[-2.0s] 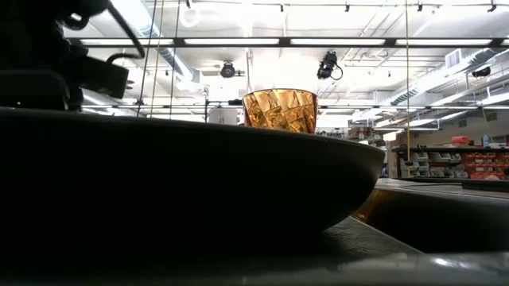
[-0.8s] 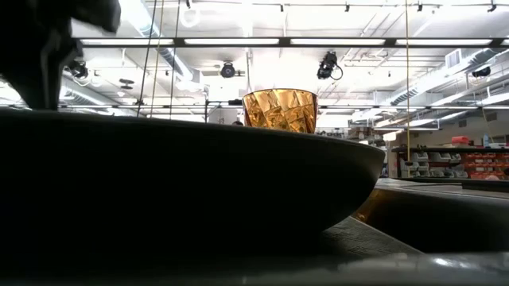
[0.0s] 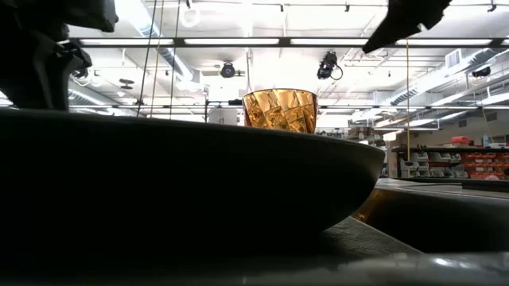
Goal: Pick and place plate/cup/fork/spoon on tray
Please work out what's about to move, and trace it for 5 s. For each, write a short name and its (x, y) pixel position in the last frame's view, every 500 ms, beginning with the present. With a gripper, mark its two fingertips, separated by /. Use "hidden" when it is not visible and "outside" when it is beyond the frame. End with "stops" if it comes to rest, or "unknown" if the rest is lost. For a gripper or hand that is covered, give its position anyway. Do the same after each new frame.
dark round plate: (173, 180) (173, 180) (181, 179) (192, 178) (200, 168) (191, 183) stops
left gripper: (41, 130)/(64, 130) outside outside outside (48, 151)/(87, 143) (44, 163)/(84, 155) (40, 163)/(80, 155) (30, 163)/(69, 155) (21, 163)/(58, 155) (12, 163)/(48, 155) (9, 153)/(40, 145)
right gripper: (363, 49)/(367, 53) (383, 36)/(387, 40) (392, 23)/(400, 34) (393, 11)/(410, 35) (391, 0)/(415, 33) (390, 0)/(412, 34) (390, 0)/(412, 34) (390, 0)/(412, 34) (390, 0)/(412, 35) (390, 0)/(412, 35) (396, 11)/(414, 51)

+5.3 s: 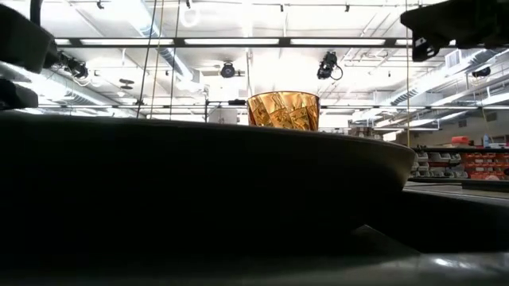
left gripper: (8, 147)/(36, 139) (35, 91)/(63, 82) (63, 36)/(90, 26) (77, 40)/(115, 20) (92, 75)/(137, 54) (95, 87)/(140, 67) (96, 92)/(139, 74) (98, 103)/(137, 84) (95, 110)/(137, 83) stops
right gripper: (400, 18)/(416, 60) (398, 32)/(419, 75) (396, 45)/(422, 90) stops

